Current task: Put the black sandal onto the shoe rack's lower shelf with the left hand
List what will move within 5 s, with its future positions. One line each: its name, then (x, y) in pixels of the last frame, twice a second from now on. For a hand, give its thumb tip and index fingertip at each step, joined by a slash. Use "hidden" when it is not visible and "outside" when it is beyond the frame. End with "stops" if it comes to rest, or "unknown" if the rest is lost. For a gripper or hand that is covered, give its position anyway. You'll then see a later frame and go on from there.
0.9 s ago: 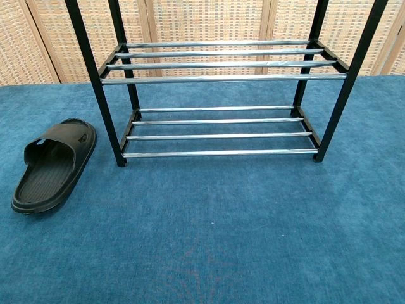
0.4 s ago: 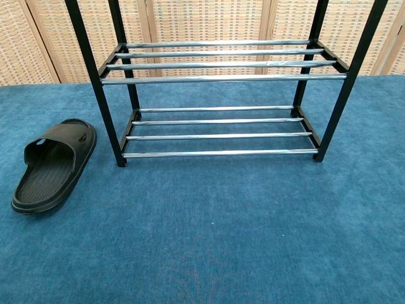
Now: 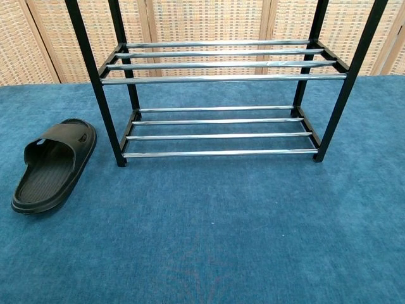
black sandal: (54, 166) (54, 166) (54, 166) (54, 166) (54, 167) (49, 169) (44, 177) (38, 212) (94, 203) (153, 178) (169, 152)
left robot hand: outside (0, 170)/(67, 157) (2, 179)/(79, 165) (13, 193)/(89, 180) (20, 200)/(79, 191) (12, 201)/(70, 197) (0, 206)/(58, 208) (0, 283)/(30, 272) (28, 269)/(92, 267) (108, 220)/(161, 229) (134, 185)/(184, 194)

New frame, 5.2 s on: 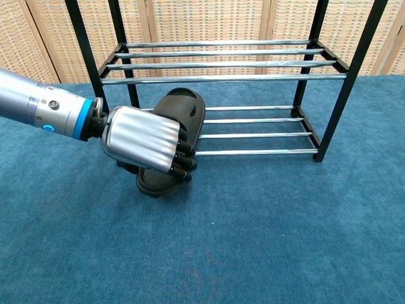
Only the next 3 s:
black sandal: (171, 141) (168, 133) (172, 130) stops
left robot hand: (139, 172)/(189, 180) (140, 164)/(190, 169) (137, 160)/(195, 166) (139, 166)/(199, 174) (92, 178)/(156, 175) outside outside

